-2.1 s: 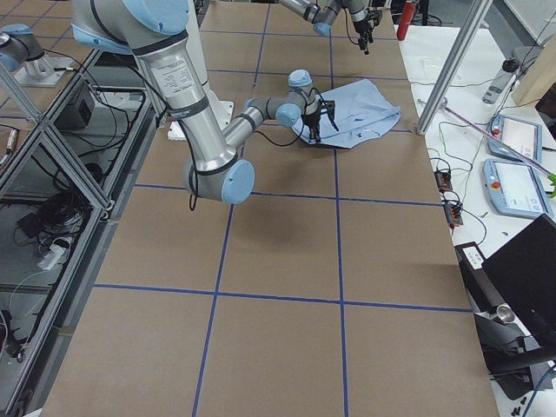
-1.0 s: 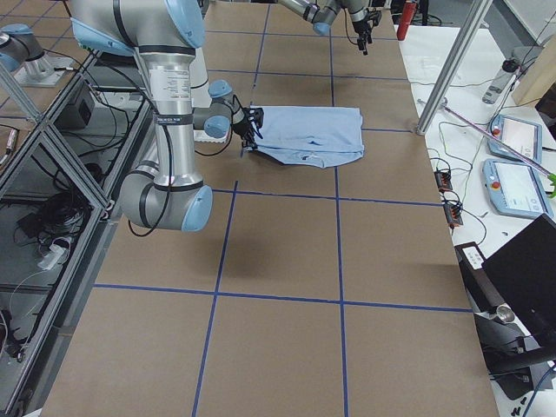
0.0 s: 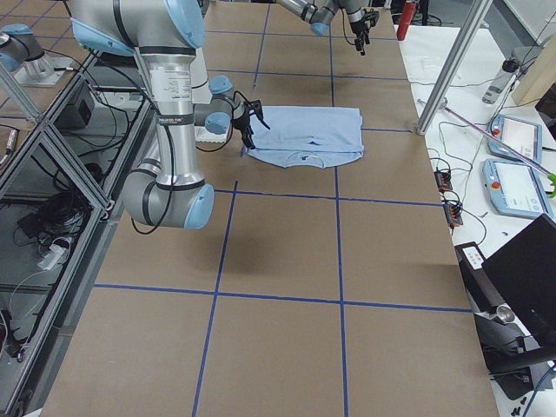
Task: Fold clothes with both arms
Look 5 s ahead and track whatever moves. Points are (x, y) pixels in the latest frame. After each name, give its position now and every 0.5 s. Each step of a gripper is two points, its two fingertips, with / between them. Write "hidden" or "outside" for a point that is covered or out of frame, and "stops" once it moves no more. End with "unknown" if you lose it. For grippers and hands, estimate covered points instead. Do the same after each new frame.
robot's right gripper: (252, 135)/(254, 149) (251, 139)/(252, 146) (250, 137)/(251, 139) (252, 136)/(252, 136) (247, 148)/(247, 148) (240, 152)/(239, 153) (247, 140)/(246, 152) (262, 139)/(264, 152) (262, 143)/(265, 152) (259, 144)/(262, 153) (257, 146)/(260, 154)

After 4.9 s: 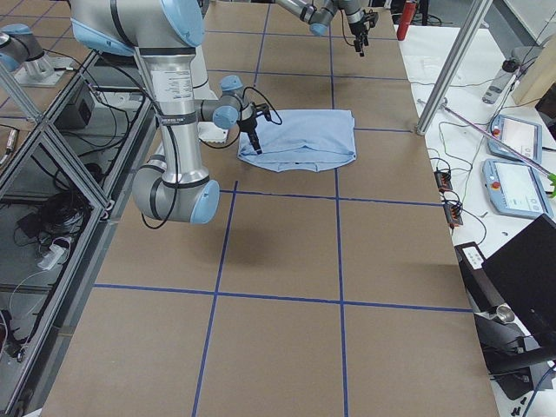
robot's left gripper: (366, 48)/(362, 58) (366, 48)/(362, 58) (366, 48)/(362, 58) (366, 48)/(362, 58) (366, 48)/(362, 58) (366, 48)/(362, 58) (362, 51)/(358, 59) (331, 62)/(329, 67) (287, 84)/(287, 85) (253, 104)/(255, 105) (246, 112)/(248, 113)
robot's right gripper: (258, 146)/(260, 154) (257, 147)/(259, 153) (258, 150)/(258, 150) (259, 151)/(259, 151) (255, 162)/(255, 163) (255, 159)/(255, 165) (269, 135)/(271, 150) (276, 125)/(277, 142) (275, 131)/(275, 150) stops

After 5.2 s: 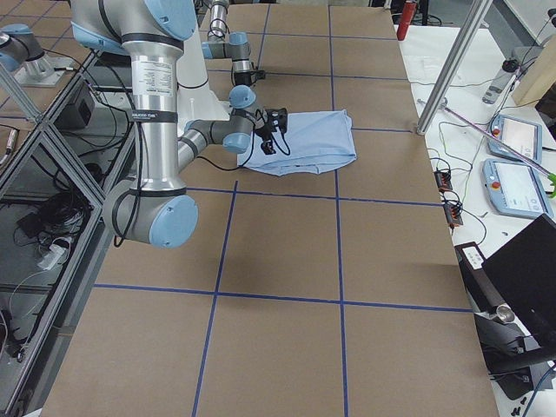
robot's right gripper: (275, 133)/(274, 153) (275, 133)/(274, 153) (275, 133)/(274, 153) (275, 133)/(274, 153) (275, 133)/(274, 153) (275, 133)/(274, 153) (275, 133)/(274, 153) (275, 136)/(271, 156) (269, 137)/(259, 155) (255, 140)/(242, 155) (249, 147)/(236, 160)

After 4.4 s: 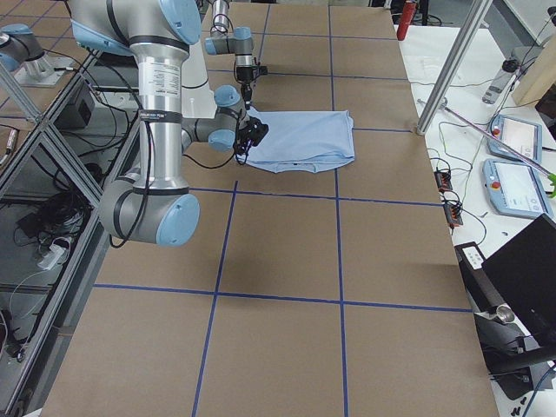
light blue shirt: (298, 140) (298, 140) (297, 140) (297, 140) (297, 138) (296, 135) (290, 130) (287, 126) (295, 129) (302, 130) (307, 131)
robot's left gripper: (247, 111)/(248, 111) (247, 111)/(247, 111) (247, 111)/(247, 111) (246, 111)/(246, 111) (245, 111)/(246, 111) (243, 95)/(243, 95) (239, 72)/(239, 72) (256, 71)/(256, 71) (283, 80)/(283, 80) (302, 91)/(302, 91) (318, 93)/(318, 93)
robot's right gripper: (259, 139)/(247, 155) (248, 146)/(235, 159) (251, 150)/(239, 163) (252, 152)/(243, 162) (249, 157)/(248, 157) (251, 142)/(251, 142) (246, 123)/(245, 123) (258, 120)/(258, 120) (291, 122)/(290, 122) (316, 135)/(315, 136) (324, 139)/(324, 140)

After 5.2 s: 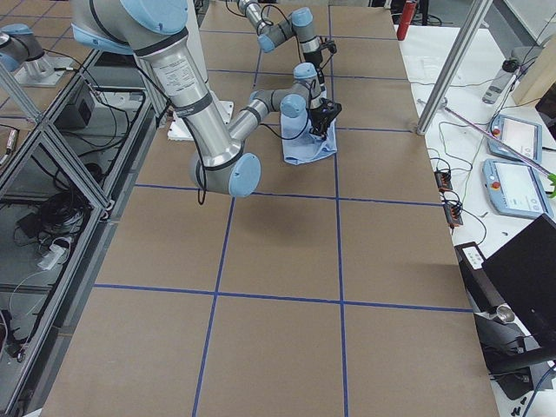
robot's left gripper: (322, 92)/(322, 92) (329, 101)/(329, 101) (330, 102)/(331, 103) (330, 88)/(331, 92) (331, 79)/(331, 84) (331, 79)/(331, 84) (331, 79)/(331, 84) (331, 79)/(331, 84) (331, 79)/(331, 84) (327, 88)/(328, 94) (321, 103)/(322, 110)
robot's right gripper: (325, 139)/(325, 140) (326, 143)/(325, 143) (326, 145)/(325, 146) (328, 134)/(322, 145) (319, 124)/(316, 139) (309, 126)/(309, 139) (311, 130)/(313, 142) (323, 136)/(325, 146) (353, 135)/(355, 146) (376, 127)/(378, 140) (377, 125)/(379, 139)

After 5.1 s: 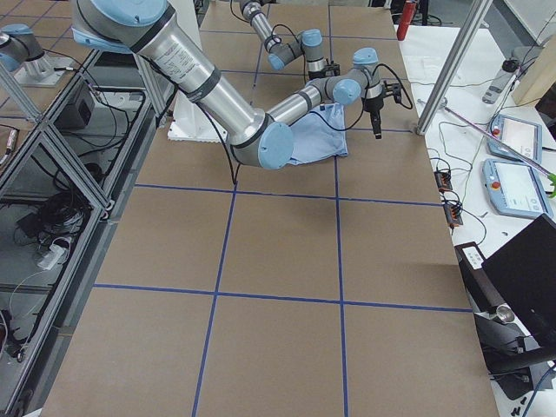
robot's left gripper: (321, 104)/(322, 111) (326, 109)/(328, 118) (341, 99)/(344, 108) (349, 92)/(354, 101) (349, 94)/(354, 102) (350, 101)/(353, 105) (348, 105)/(351, 108) stops

